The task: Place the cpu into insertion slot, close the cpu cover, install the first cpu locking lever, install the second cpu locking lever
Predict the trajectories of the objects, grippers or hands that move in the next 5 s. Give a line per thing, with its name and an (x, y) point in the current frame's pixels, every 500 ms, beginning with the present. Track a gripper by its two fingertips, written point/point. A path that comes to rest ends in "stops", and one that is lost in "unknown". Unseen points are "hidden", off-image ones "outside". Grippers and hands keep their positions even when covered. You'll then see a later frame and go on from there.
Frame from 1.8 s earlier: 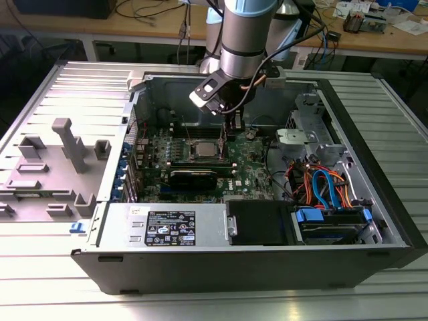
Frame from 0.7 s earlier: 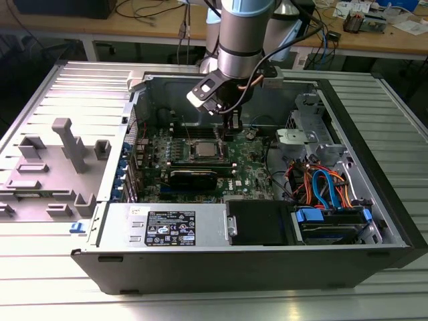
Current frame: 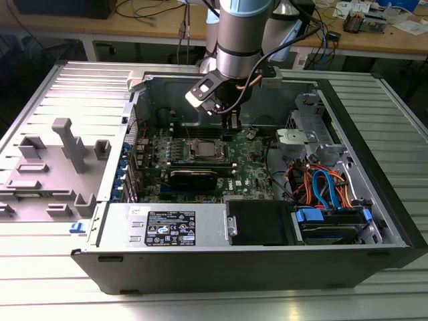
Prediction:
gripper: (226, 140)/(226, 140) (226, 140)/(226, 140) (221, 141)/(221, 141) (213, 143)/(213, 143) (211, 143)/(211, 143) (210, 143)/(210, 143) (210, 143)/(210, 143) (209, 143)/(209, 143) (204, 144)/(204, 144) (200, 144)/(200, 144) (199, 147)/(199, 147)

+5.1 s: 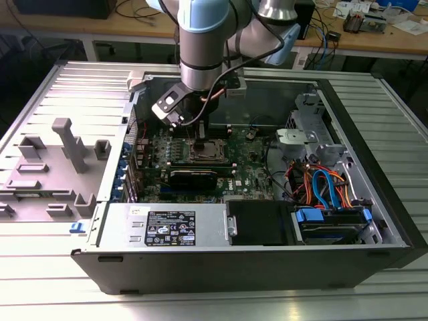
thin metal CPU locking lever: (192, 146) (192, 146) (195, 148) (199, 151) (202, 152) stops
gripper: (199, 148)/(199, 147) (198, 149)/(198, 149) (199, 147)/(199, 146) (206, 147)/(206, 146) (208, 147)/(208, 147) (209, 147)/(209, 147) (209, 147)/(209, 147) (209, 147)/(209, 146) (209, 142)/(209, 142) stops

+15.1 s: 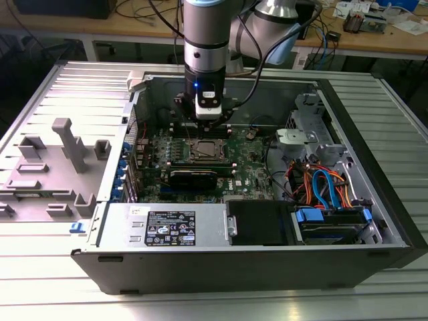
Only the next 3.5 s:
gripper: (202, 136)/(202, 136) (198, 136)/(198, 136) (196, 136)/(195, 136) (195, 134)/(195, 134) (194, 132)/(194, 132) (189, 132)/(189, 132) (183, 132)/(183, 132) (180, 132)/(179, 132)

